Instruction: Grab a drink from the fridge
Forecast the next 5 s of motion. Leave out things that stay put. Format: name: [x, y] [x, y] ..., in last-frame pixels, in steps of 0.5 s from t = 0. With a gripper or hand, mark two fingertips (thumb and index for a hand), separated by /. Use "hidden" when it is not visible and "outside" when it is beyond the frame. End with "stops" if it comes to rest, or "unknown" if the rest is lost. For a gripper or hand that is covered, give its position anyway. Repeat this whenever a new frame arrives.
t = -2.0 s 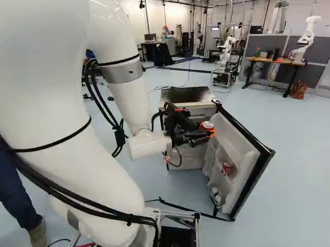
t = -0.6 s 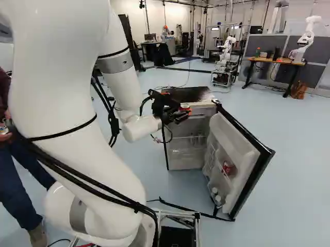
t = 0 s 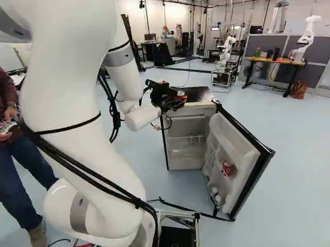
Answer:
red soda can: [180, 98] [175, 92] [171, 92] [169, 93] [169, 94] [169, 95] [169, 95] [169, 95] hidden hidden hidden
black robot gripper: [177, 96]/[186, 99] [171, 91]/[180, 92] [167, 91]/[177, 92] [165, 92]/[175, 93] [163, 93]/[176, 94] [160, 93]/[180, 94] [158, 91]/[180, 92] [161, 88]/[184, 89] [168, 84]/[191, 85] [177, 79]/[200, 80] [187, 75]/[210, 77]
human hand on the right: [9, 121]/[18, 127] [7, 121]/[19, 127] [6, 122]/[19, 127] [6, 122]/[19, 127] [6, 122]/[20, 127] [4, 121]/[20, 128] [2, 122]/[20, 128] [1, 122]/[17, 130] outside outside outside

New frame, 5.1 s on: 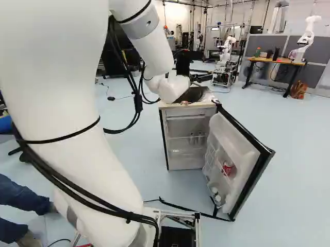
black mini fridge door: [235, 161] [235, 161] [235, 161] [235, 161] [235, 161] [235, 161] [235, 161] [235, 161] [234, 161] [234, 162] [218, 162]
black robot gripper: [189, 75]/[212, 76] [200, 77]/[222, 80] [212, 81]/[233, 85] [226, 87]/[245, 93] [240, 93]/[257, 101] [251, 102]/[266, 112] [255, 115]/[272, 124] [253, 126]/[271, 134] [247, 134]/[269, 141] [242, 137]/[265, 144] [237, 140]/[260, 146]

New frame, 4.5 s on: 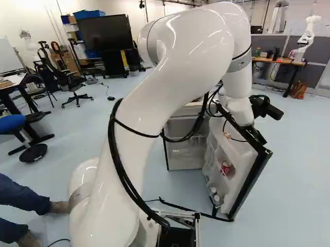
black mini fridge door: [234, 162] [218, 162] [205, 160] [198, 155] [195, 152] [192, 148] [191, 147] [191, 146] [190, 145] [190, 143] [189, 140]
black robot gripper: [242, 137]/[265, 144] [237, 140]/[260, 146] [228, 142]/[254, 149] [218, 143]/[246, 150] [211, 141]/[238, 147] [203, 139]/[231, 144] [197, 135]/[223, 139] [190, 133]/[214, 136] [181, 130]/[206, 134] [174, 128]/[198, 131] [168, 125]/[191, 127]

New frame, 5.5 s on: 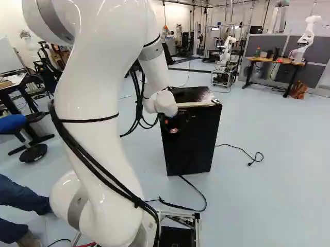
black robot gripper: [167, 121]/[189, 122] [167, 119]/[188, 120] [164, 121]/[186, 122] [161, 120]/[184, 121] [158, 111]/[182, 112] [159, 102]/[182, 103] [159, 94]/[182, 95] [160, 92]/[183, 92] [160, 91]/[182, 92] [162, 92]/[179, 93] [165, 91]/[176, 92]

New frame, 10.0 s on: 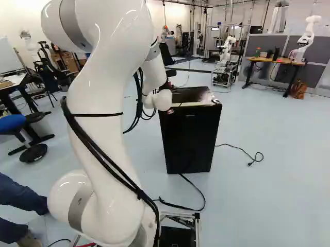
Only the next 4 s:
red soda can: [168, 89] [168, 86] [166, 87] [164, 89] [161, 94] [156, 102] [154, 108] [152, 113] [151, 117]
black robot gripper: [163, 88]/[174, 89] [162, 85]/[174, 86] [161, 86]/[173, 86] [159, 88]/[171, 89] [156, 93]/[167, 94] [151, 101]/[164, 102] [148, 107]/[161, 109] [146, 112]/[160, 114] [145, 117]/[159, 118]

